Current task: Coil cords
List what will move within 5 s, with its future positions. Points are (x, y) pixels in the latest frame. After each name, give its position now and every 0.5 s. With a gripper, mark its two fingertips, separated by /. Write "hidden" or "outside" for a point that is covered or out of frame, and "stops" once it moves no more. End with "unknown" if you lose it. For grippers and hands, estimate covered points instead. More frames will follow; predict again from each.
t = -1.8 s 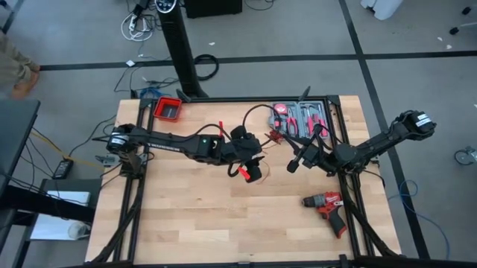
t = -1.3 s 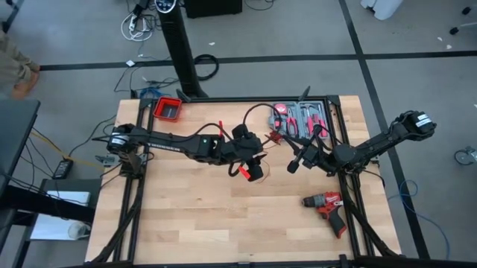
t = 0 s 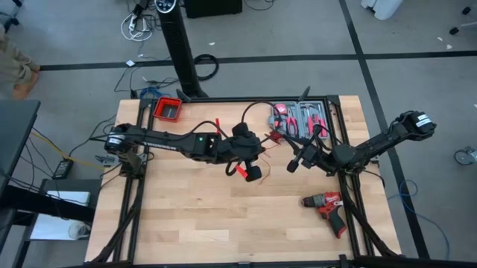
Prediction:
thin red wire: (263, 164) (268, 159) (272, 159) (265, 159) (258, 158) (253, 157) (258, 159) (259, 161) (257, 165) (255, 168) (253, 167)
robot's left gripper: (265, 150)/(265, 150) (270, 157)/(270, 157) (271, 169)/(271, 169) (248, 161)/(248, 161) (235, 143)/(235, 143) (242, 149)/(242, 149) (251, 163)/(251, 163) (252, 182)/(252, 182) (244, 185)/(244, 185) (235, 176)/(235, 176) (233, 168)/(233, 168)

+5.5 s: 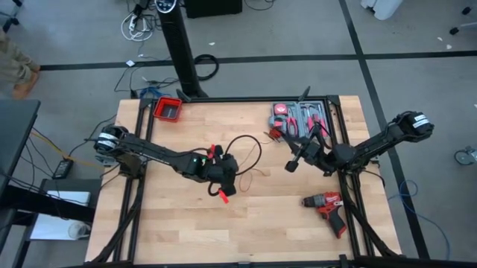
red wire spool: (274, 135) (271, 147) (270, 149) (269, 148) (269, 147) (270, 146) (273, 141) (275, 139) (275, 141) (275, 145) (274, 147)
thin red wire: (251, 166) (244, 163) (241, 164) (255, 173) (268, 182) (268, 182) (271, 180) (271, 178) (271, 179) stops
robot's left gripper: (233, 169)/(233, 169) (215, 164)/(215, 164) (207, 157)/(207, 158) (211, 153)/(213, 160) (245, 154)/(247, 161) (261, 167)/(262, 174) (269, 175)/(270, 182) (287, 199)/(286, 206) (284, 198)/(284, 205) (267, 169)/(269, 176) (264, 162)/(267, 168)
robot's right gripper: (282, 135)/(282, 135) (280, 146)/(280, 146) (279, 147)/(279, 147) (279, 147)/(279, 147) (277, 144)/(277, 144) (278, 144)/(278, 144) (281, 139)/(281, 139) (284, 137)/(284, 137) (285, 140)/(285, 140) (284, 142)/(284, 142) (282, 146)/(282, 146)

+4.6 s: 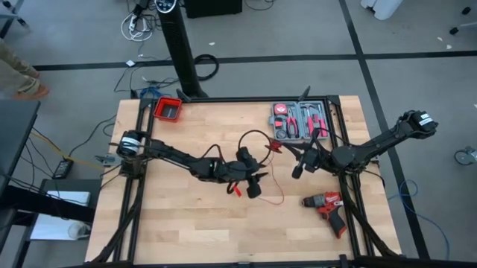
thin red wire: (271, 182) (271, 183) (271, 183) (271, 183) (271, 183) (271, 183) (271, 183) (269, 182) (265, 179) (262, 175) (263, 172)
robot's left gripper: (265, 167)/(268, 174) (264, 162)/(267, 168) (266, 162)/(269, 169) (266, 162)/(269, 169) (266, 163)/(268, 167) (265, 165)/(265, 166) (266, 165)/(266, 165) (262, 159)/(262, 159) (254, 157)/(254, 157) (254, 156)/(254, 156) (258, 166)/(258, 166)

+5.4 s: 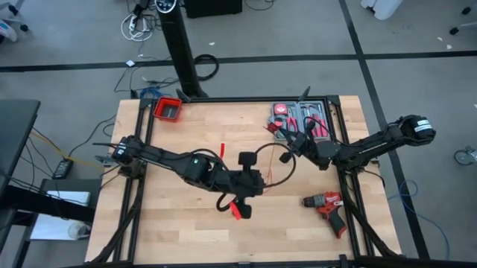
red wire spool: (272, 128) (272, 129) (271, 133) (272, 138) (272, 144) (271, 150) (270, 150) (269, 149) (270, 151) (269, 161) (273, 168)
thin red wire: (268, 170) (265, 169) (262, 168) (259, 168) (254, 167) (250, 166) (252, 170) (254, 170) (257, 170) (259, 174) (262, 179)
robot's left gripper: (264, 188)/(264, 188) (261, 191)/(261, 191) (255, 173)/(255, 173) (247, 168)/(247, 168) (232, 158)/(232, 158) (226, 152)/(226, 152) (232, 154)/(234, 161) (248, 163)/(250, 169) (255, 160)/(258, 166) (259, 160)/(262, 166) (263, 163)/(265, 170)
robot's right gripper: (280, 128)/(280, 128) (280, 129)/(280, 129) (280, 133)/(280, 133) (281, 138)/(281, 138) (280, 146)/(280, 146) (279, 149)/(279, 149) (278, 149)/(278, 149) (278, 147)/(278, 147) (278, 148)/(278, 148) (279, 159)/(279, 159) (280, 166)/(280, 166)

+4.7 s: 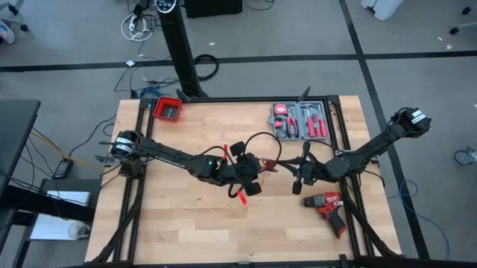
red wire spool: (269, 165) (275, 170) (279, 172) (279, 172) (278, 169) (277, 155) (275, 148) (276, 148) (278, 150) (281, 152) (282, 154)
thin red wire: (260, 176) (263, 181) (265, 183) (266, 184) (266, 182) (270, 174) (273, 174) (272, 176) stops
robot's left gripper: (260, 160)/(262, 167) (267, 165)/(268, 172) (271, 160)/(273, 167) (273, 162)/(274, 165) (266, 160)/(266, 160) (265, 171)/(265, 171) (273, 175)/(273, 175) (250, 170)/(251, 175) (256, 162)/(258, 170) (263, 161)/(264, 170) (272, 174)/(272, 182)
robot's right gripper: (278, 163)/(278, 163) (284, 166)/(284, 166) (287, 167)/(287, 167) (287, 168)/(287, 168) (286, 165)/(286, 165) (287, 149)/(287, 149) (283, 145)/(283, 145) (284, 146)/(284, 146) (284, 147)/(284, 147) (289, 151)/(289, 151) (292, 150)/(292, 150)

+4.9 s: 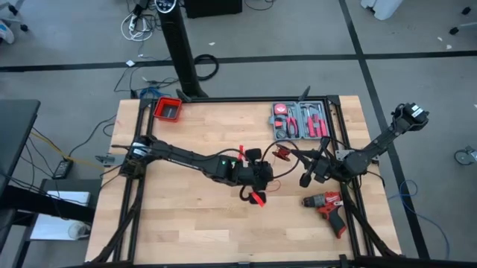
red wire spool: (282, 153) (282, 155) (275, 157) (267, 158) (263, 156) (257, 154) stops
thin red wire: (271, 179) (267, 179) (263, 179) (261, 179) (261, 178) stops
robot's left gripper: (269, 171)/(270, 179) (266, 174)/(268, 182) (248, 156)/(250, 165) (247, 154)/(249, 163) (247, 152)/(249, 161) (250, 148)/(252, 157) (250, 148)/(253, 157) (251, 150)/(254, 159) (251, 150)/(254, 159) (250, 150)/(253, 159) (251, 151)/(251, 152)
robot's right gripper: (292, 150)/(292, 150) (292, 151)/(292, 151) (284, 154)/(284, 154) (274, 154)/(274, 154) (272, 151)/(272, 151) (264, 150)/(264, 150) stops

